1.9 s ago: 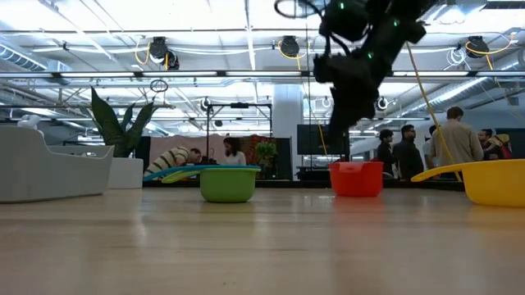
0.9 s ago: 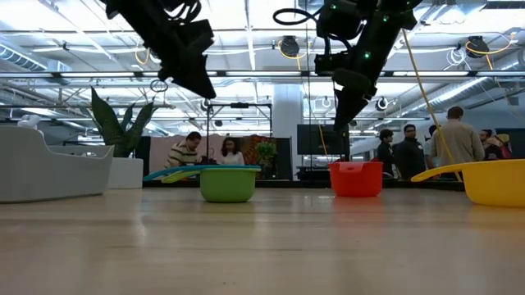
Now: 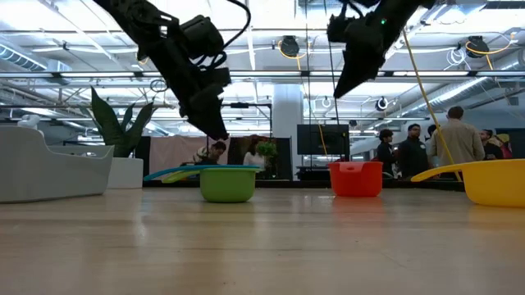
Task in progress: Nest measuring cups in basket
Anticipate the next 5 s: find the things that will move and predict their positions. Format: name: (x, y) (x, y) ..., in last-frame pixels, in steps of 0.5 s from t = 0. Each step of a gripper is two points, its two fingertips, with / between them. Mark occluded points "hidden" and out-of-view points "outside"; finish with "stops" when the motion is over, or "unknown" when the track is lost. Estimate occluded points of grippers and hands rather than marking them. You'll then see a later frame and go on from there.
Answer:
blue measuring cup: hidden hidden hidden hidden (245, 158) (282, 137) (319, 115) (333, 112) (336, 126) (344, 124) (349, 143)
robot's left gripper: (221, 143)/(228, 142) (216, 163)/(221, 164) (219, 173)/(223, 174) (219, 173)/(220, 173) (255, 135)/(256, 135) (294, 82)/(294, 81) (320, 103)/(320, 103) (316, 106)/(316, 106) (319, 126)/(319, 125) (328, 120)/(328, 120) (331, 138)/(332, 138)
robot's right gripper: (334, 98)/(334, 98) (337, 77)/(337, 77) (337, 76)/(337, 76) (337, 75)/(337, 75) (349, 64)/(349, 64) (363, 35)/(363, 35) (356, 31)/(356, 31) (351, 39)/(351, 39) (336, 19)/(336, 19) (333, 13)/(333, 13) (326, 8)/(326, 8)

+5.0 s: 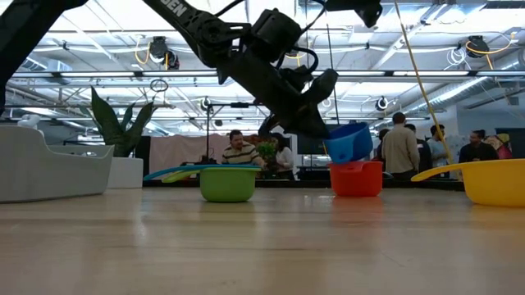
blue measuring cup: (349, 143) (351, 153) (352, 163) (354, 174) (354, 174) (354, 174) (351, 171) (348, 170) (348, 170) (347, 170) (340, 169)
red measuring cup: (356, 179) (355, 179) (355, 179) (354, 179) (354, 179) (354, 179) (355, 174) (355, 170) (355, 170) (355, 170) (347, 169)
robot's left gripper: (331, 138)/(332, 138) (330, 134)/(335, 132) (330, 104)/(334, 101) (340, 109)/(344, 106) (343, 139)/(348, 138) (340, 143)/(344, 142) (343, 162)/(348, 161) stops
robot's right gripper: (326, 8)/(326, 8) (327, 6)/(327, 6) (372, 76)/(372, 76) (337, 41)/(337, 43) (320, 14)/(320, 17) (343, 53)/(344, 54) (345, 61)/(347, 62) (360, 72)/(361, 73) (386, 127)/(387, 127) (386, 155)/(388, 156) (375, 169)/(376, 169)

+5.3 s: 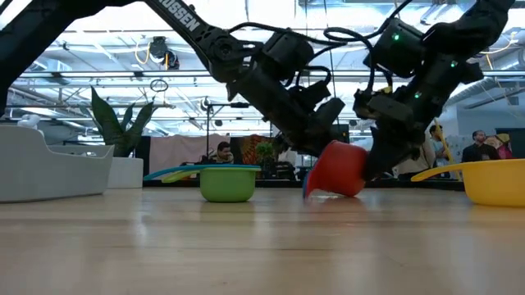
blue measuring cup: (332, 168) (325, 167) (324, 167) (323, 167) (325, 169) (333, 172) (336, 174) (336, 174) (336, 174) (327, 174) (316, 174)
red measuring cup: (338, 169) (329, 168) (327, 168) (325, 169) (327, 171) (335, 176) (338, 179) (338, 179) (338, 179) (329, 179) (317, 179)
robot's left gripper: (339, 160)/(344, 159) (336, 159)/(340, 157) (320, 140)/(324, 139) (320, 140)/(324, 139) (328, 133)/(333, 132) (329, 132)/(333, 131) (325, 132)/(329, 130) (270, 54)/(273, 53) (231, 11)/(233, 9) outside outside
robot's right gripper: (363, 181)/(363, 181) (350, 183)/(350, 183) (337, 173)/(337, 173) (337, 173)/(337, 173) (341, 173)/(341, 173) (350, 120)/(350, 120) (352, 136)/(352, 136) (355, 143)/(355, 143) (368, 165)/(368, 165) (352, 177)/(352, 177) (337, 180)/(337, 180)

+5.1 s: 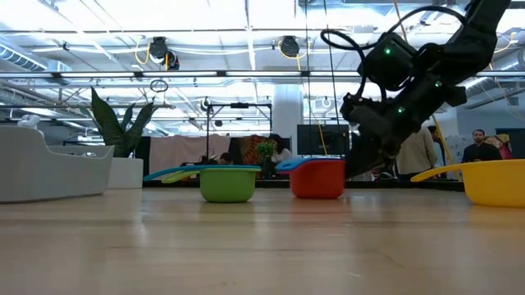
green measuring cup: (221, 184) (221, 184) (221, 184) (221, 184) (221, 184) (220, 184) (212, 184) (201, 184) (200, 184) stops
teal measuring cup: (216, 178) (215, 178) (215, 178) (215, 178) (215, 178) (214, 178) (206, 178) (196, 178) stops
robot's left gripper: outside (179, 3)/(181, 2) (206, 80)/(206, 80) (227, 125)/(227, 124) (224, 145)/(223, 141) (228, 167)/(227, 165) (226, 180)/(223, 179) (221, 181)/(219, 181) (214, 184)/(213, 184) stops
robot's right gripper: (337, 180)/(337, 180) (344, 184)/(344, 184) (348, 118)/(348, 120) (356, 82)/(355, 93) (357, 86)/(356, 96) (360, 89)/(359, 99) stops

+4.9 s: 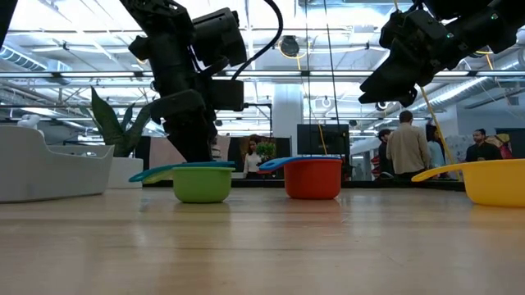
green measuring cup: (197, 184) (196, 184) (196, 184) (194, 183) (190, 181) (186, 179) (247, 143) (297, 114) (299, 110) (346, 79) (367, 67)
teal measuring cup: (193, 176) (193, 175) (192, 177) (190, 177) (187, 175) (183, 173) (244, 138) (293, 110) (295, 106) (341, 75) (361, 63)
robot's left gripper: (211, 184)/(210, 184) (210, 184)/(210, 184) (210, 187)/(205, 186) (206, 187)/(203, 187) (201, 187)/(200, 187) (200, 178)/(200, 178) (268, 106)/(268, 105) (295, 130)/(296, 129) (299, 111)/(301, 111) (353, 65)/(354, 64) (371, 71)/(372, 71)
robot's right gripper: (361, 89)/(360, 100) (361, 89)/(360, 100) (361, 89)/(360, 100) (361, 89)/(360, 100) (361, 89)/(360, 100) (360, 83)/(359, 94) (359, 73)/(358, 85) (364, 63)/(359, 73) (368, 69)/(362, 77) (392, 25)/(388, 33) (445, 95)/(440, 105)

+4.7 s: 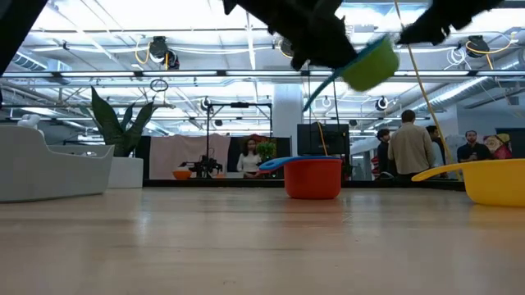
green measuring cup: (365, 67) (369, 67) (371, 67) (372, 67) (374, 65) (383, 57) (425, 27) (431, 46) (427, 45) (424, 44) (415, 53)
teal measuring cup: (359, 63) (363, 62) (366, 62) (366, 62) (368, 60) (377, 52) (417, 21) (423, 40) (419, 39) (416, 38) (408, 47)
yellow measuring cup: (492, 182) (492, 182) (489, 182) (480, 183) (474, 184) (471, 184) (471, 184) (468, 183) (452, 183) (436, 183) (412, 183)
robot's left gripper: (365, 68)/(366, 67) (372, 66)/(373, 66) (372, 65)/(373, 64) (373, 65)/(374, 64) (373, 64)/(374, 63) (381, 55)/(382, 55) (424, 29)/(425, 27) (425, 47)/(426, 46) (422, 39)/(424, 38) (421, 40)/(423, 39) (419, 43)/(421, 42)
robot's right gripper: (397, 36)/(393, 45) (480, 133)/(474, 140) outside/(523, 192) (469, 171)/(463, 179) (434, 173)/(426, 185) (447, 157)/(441, 159) (438, 107)/(434, 112) outside/(523, 150) outside outside/(508, 175) (462, 151)/(448, 161)

